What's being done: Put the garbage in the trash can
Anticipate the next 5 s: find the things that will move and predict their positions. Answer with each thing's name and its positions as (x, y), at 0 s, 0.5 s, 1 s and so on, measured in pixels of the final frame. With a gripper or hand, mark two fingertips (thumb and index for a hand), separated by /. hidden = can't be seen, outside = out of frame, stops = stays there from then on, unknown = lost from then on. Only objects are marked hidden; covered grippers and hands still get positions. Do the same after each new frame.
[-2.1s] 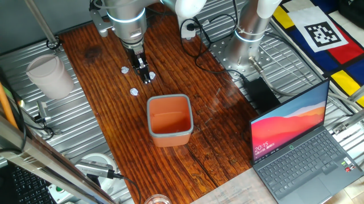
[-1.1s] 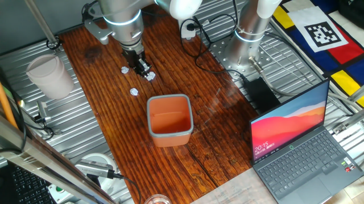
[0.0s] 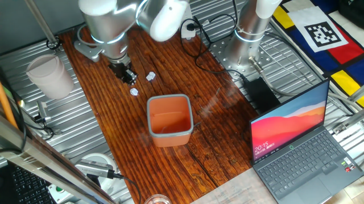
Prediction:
crumpled white paper ball: (134, 92) (134, 92) (134, 92) (134, 92) (134, 92) (134, 92) (134, 92) (134, 92) (133, 91) (132, 88) (142, 89)
gripper: (129, 85)/(125, 83) (134, 91)/(124, 85) (137, 92)/(126, 85) (134, 91)/(127, 86) (134, 91)/(123, 85) (134, 91)/(123, 86) (138, 92)/(127, 86) (139, 94)/(130, 89) (135, 92)/(131, 90) (133, 86)/(131, 84) (146, 88)/(144, 87)

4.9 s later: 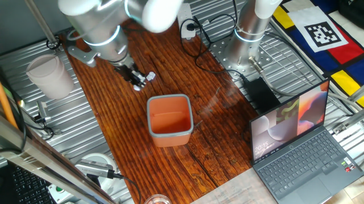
crumpled white paper ball: (138, 87) (155, 98) (161, 104) (164, 111) (166, 116) stops
gripper: (140, 86)/(137, 84) (158, 96)/(155, 93) (164, 111)/(162, 109) (167, 111)/(160, 106) (166, 103)/(153, 94) (149, 85)/(136, 78) (141, 77)/(129, 71) (149, 75)/(138, 70) (152, 78)/(140, 73) (155, 79)/(143, 74) (154, 78)/(146, 74)

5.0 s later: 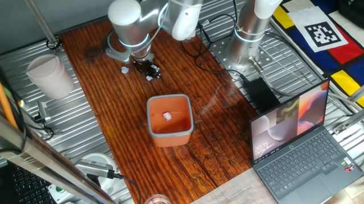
crumpled white paper ball: (151, 76) (150, 75) (147, 71) (148, 76) (152, 90) (156, 107) (160, 117) (166, 125) stops
hand on the right: outside outside outside outside outside outside outside outside (296, 165)/(290, 146) (307, 179)/(300, 162) (319, 194)/(309, 177)
gripper: (154, 78)/(146, 74) (149, 75)/(148, 74) (146, 70)/(144, 70) (148, 78)/(146, 76) (151, 95)/(149, 93) (154, 109)/(153, 108) (155, 111)/(151, 107) (154, 106)/(143, 97) (141, 87)/(129, 80) (133, 80)/(120, 74) (132, 78)/(120, 73)

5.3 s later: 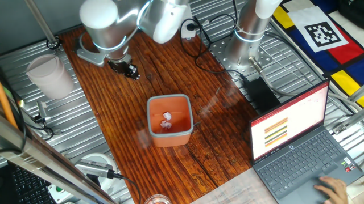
hand on the right: (325, 202)/(315, 186) (326, 202)/(316, 185) (327, 201)/(317, 184) (327, 202)/(315, 188) (326, 203)/(313, 193) (325, 203)/(313, 195) (325, 203)/(312, 197) (324, 203)/(310, 200) (322, 203)/(307, 202) (323, 203)/(309, 202) (325, 203)/(311, 196)
gripper: (133, 78)/(121, 72) (135, 77)/(123, 72) (137, 77)/(122, 72) (136, 78)/(123, 71) (135, 78)/(123, 71) (132, 73)/(120, 67) (130, 71)/(118, 66) (129, 71)/(118, 66) (127, 70)/(120, 67) (125, 69)/(121, 68) (126, 67)/(122, 65)

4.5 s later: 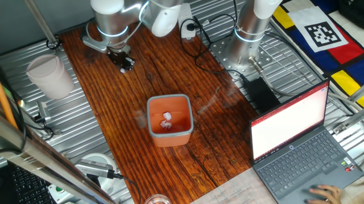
crumpled white paper ball: (123, 69) (125, 67) (134, 73) (143, 82) (143, 83) (142, 83) (142, 83) (149, 84) (156, 90) (162, 105) (163, 110)
hand on the left: outside outside outside outside (304, 188)/(295, 179) (305, 186)/(287, 175) stops
hand on the right: (323, 203)/(309, 202) (325, 203)/(311, 196) (324, 203)/(310, 195) (325, 203)/(312, 197) (340, 160)/(335, 151) (338, 162)/(332, 152) (332, 162)/(327, 150) (330, 157)/(323, 143) (343, 162)/(334, 157) (333, 168)/(325, 156) (326, 166)/(318, 153)
gripper: (125, 69)/(121, 68) (126, 67)/(122, 65) (134, 73)/(131, 71) (143, 83)/(141, 80) (143, 83)/(141, 81) (143, 83)/(140, 81) (144, 83)/(140, 80) (150, 83)/(146, 81) (156, 90)/(153, 87) (162, 105)/(160, 102) (161, 110)/(158, 107)

